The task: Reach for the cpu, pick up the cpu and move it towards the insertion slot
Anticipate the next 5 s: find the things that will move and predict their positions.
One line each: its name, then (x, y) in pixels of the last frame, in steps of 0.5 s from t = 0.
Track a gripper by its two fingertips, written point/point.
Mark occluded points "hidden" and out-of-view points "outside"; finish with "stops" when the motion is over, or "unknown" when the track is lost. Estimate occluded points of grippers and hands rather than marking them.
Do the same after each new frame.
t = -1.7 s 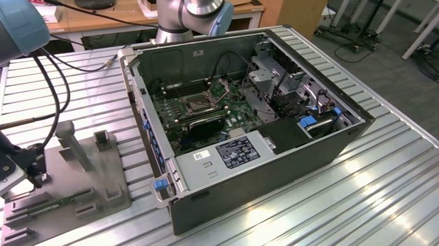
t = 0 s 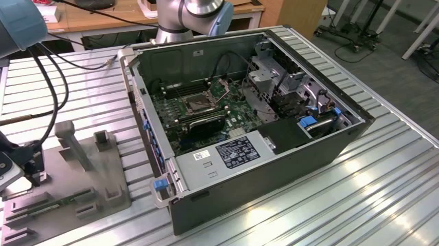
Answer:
silver square cpu: (19, 184) (18, 184) (17, 183) (16, 183) (15, 182) (15, 181) (14, 181) stops

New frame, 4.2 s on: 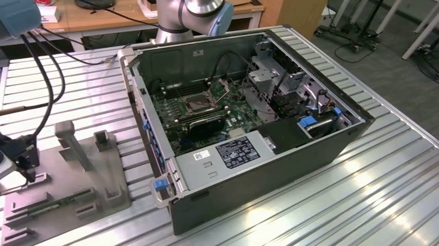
silver square cpu: (13, 180) (12, 179) (11, 179) (11, 178) (10, 177) (9, 176) (9, 176) (8, 176) (7, 175) stops
gripper: (33, 178)/(3, 186) (32, 177)/(2, 186) (32, 177)/(2, 186) (31, 176)/(1, 185) (31, 176)/(0, 185) (30, 175)/outside (30, 175)/outside (30, 175)/outside (29, 175)/outside (28, 173)/outside (26, 172)/outside

